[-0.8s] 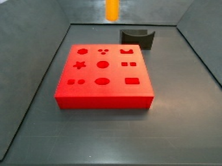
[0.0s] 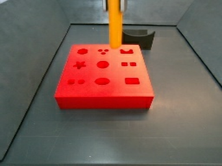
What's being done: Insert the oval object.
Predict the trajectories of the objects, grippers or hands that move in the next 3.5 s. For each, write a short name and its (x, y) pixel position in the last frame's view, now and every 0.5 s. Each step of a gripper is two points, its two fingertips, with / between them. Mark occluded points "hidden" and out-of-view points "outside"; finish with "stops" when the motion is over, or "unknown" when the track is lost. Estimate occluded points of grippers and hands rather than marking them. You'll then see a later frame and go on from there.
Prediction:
orange oval peg: (115, 24) (113, 32) (109, 40) (105, 50) (104, 59) (102, 62) (102, 63) (104, 69)
robot gripper: (106, 10)/(123, 11) (105, 22)/(119, 25) (103, 32)/(114, 37) (103, 43)/(107, 49) (103, 52)/(103, 60) (101, 55)/(100, 63) (102, 57)/(100, 64) (104, 62)/(103, 69)

